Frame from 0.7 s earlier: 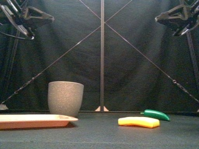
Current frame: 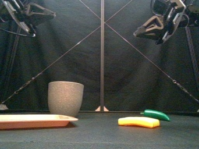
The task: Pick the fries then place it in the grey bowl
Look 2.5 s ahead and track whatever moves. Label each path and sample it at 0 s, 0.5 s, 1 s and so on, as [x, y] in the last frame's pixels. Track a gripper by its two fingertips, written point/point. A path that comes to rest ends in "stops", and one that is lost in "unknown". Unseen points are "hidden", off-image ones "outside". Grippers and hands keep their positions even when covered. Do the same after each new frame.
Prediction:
right gripper: [134, 34]/[135, 35] [150, 53]/[151, 53] [166, 73]/[166, 72] [170, 87]/[172, 86] [155, 99]/[160, 98] [143, 108]/[151, 109]

